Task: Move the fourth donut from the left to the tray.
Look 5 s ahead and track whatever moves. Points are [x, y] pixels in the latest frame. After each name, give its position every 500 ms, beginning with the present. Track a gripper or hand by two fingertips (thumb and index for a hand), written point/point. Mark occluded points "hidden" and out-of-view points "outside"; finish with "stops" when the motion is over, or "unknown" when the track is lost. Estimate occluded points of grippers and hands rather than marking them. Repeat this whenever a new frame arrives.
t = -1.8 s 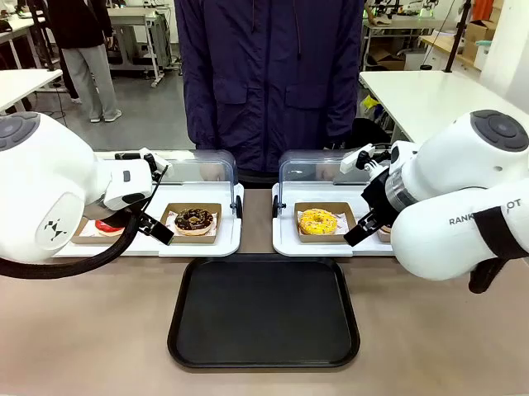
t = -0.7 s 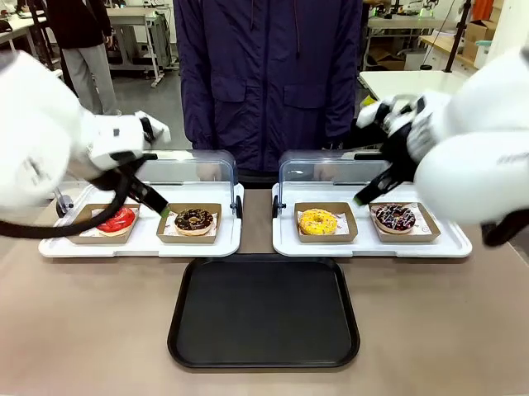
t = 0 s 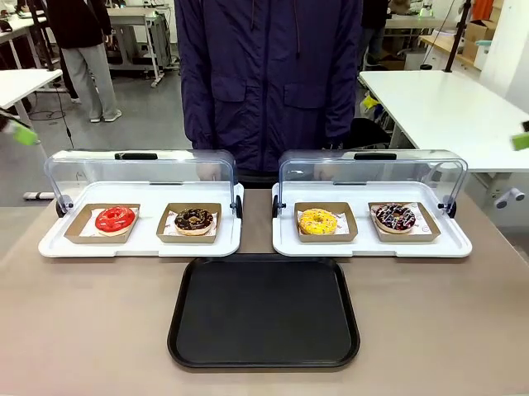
robot's left gripper: [40, 151]/[35, 141] outside outside stops
robot's right gripper: [524, 130]/[513, 143] outside outside outside stops

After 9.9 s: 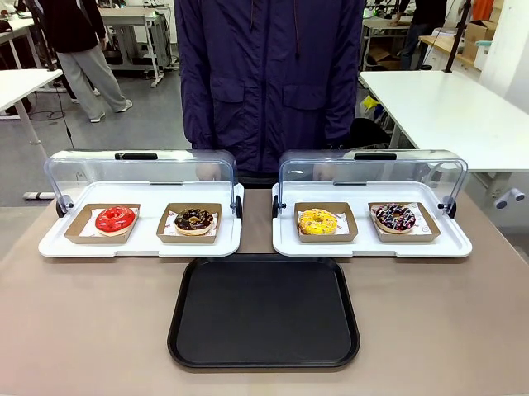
hand on the left: [216, 179]/[209, 186] [216, 179]/[210, 186] [217, 179]/[211, 186] [217, 179]/[211, 186] [217, 179]/[211, 186] [217, 179]/[211, 186] [218, 179]/[211, 186] [220, 179]/[213, 186] [219, 179]/[212, 186] [216, 179]/[209, 186] [204, 179]/[198, 186]
hand on the right: [316, 179]/[322, 186] [316, 179]/[323, 186] [316, 179]/[323, 186] [317, 179]/[323, 186] [317, 179]/[323, 186] [317, 179]/[323, 186] [318, 177]/[324, 185] [341, 156]/[342, 168] [401, 122]/[402, 144] [416, 129]/[420, 152] [415, 136]/[419, 158]

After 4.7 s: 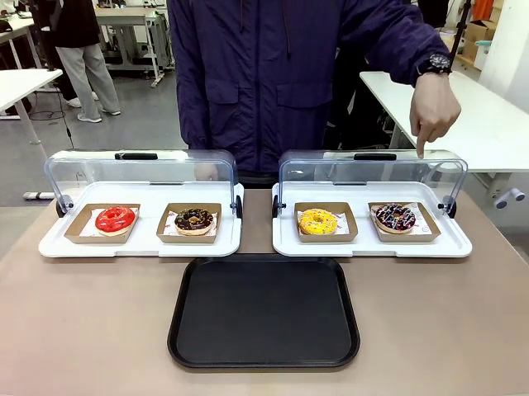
hand on the left: [214, 179]/[207, 186] [198, 179]/[191, 186] [192, 179]/[186, 186] [211, 179]/[204, 186] [216, 179]/[209, 186] stops
robot's right gripper: outside outside outside outside outside [462, 177]/[469, 210] [441, 206]/[454, 239] [440, 205]/[452, 238] [439, 211]/[451, 243] [431, 214]/[442, 246] [427, 213]/[438, 245]

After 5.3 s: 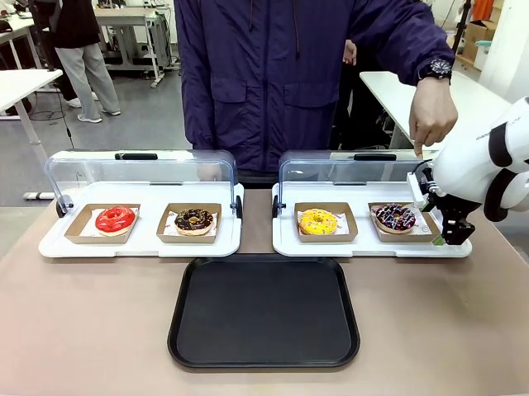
chocolate donut with white stripes in a cardboard box: [404, 222] [404, 222] [404, 222] [402, 220] [400, 219] [399, 218] [398, 210] [397, 193] [372, 202] [347, 210] [309, 234]
hand on the right: [412, 138]/[417, 156] [412, 138]/[417, 156] [411, 138]/[417, 156] [410, 138]/[417, 156] [394, 133]/[399, 150] [367, 125]/[369, 139] [321, 171]/[325, 181] [318, 177]/[324, 186] stops
robot's right gripper: [426, 213]/[436, 244] [424, 215]/[434, 244] [422, 225]/[429, 245] [422, 228]/[426, 241] [423, 236]/[424, 239] [424, 237]/[424, 238] [424, 233]/[424, 233] [421, 215]/[422, 215] [408, 223]/[408, 224] [373, 236]/[373, 237] [336, 258]/[336, 259]

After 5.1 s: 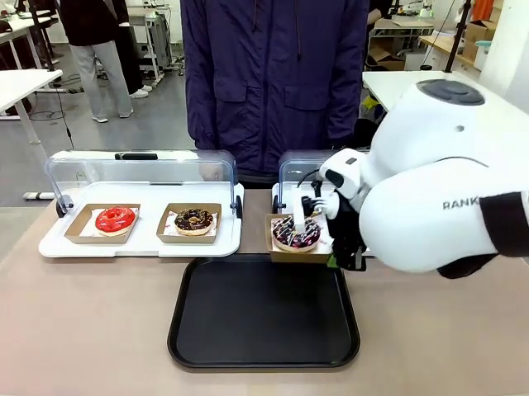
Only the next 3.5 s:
chocolate donut with white stripes in a cardboard box: [301, 238] [273, 267] [266, 285] [268, 288] [270, 292] stops
robot's right gripper: [330, 264]/[330, 265] [302, 294]/[302, 294] [294, 310]/[294, 311] [295, 318]/[296, 319] [297, 314]/[298, 329] [297, 309]/[299, 331] [303, 276]/[307, 319] [305, 272]/[310, 316]

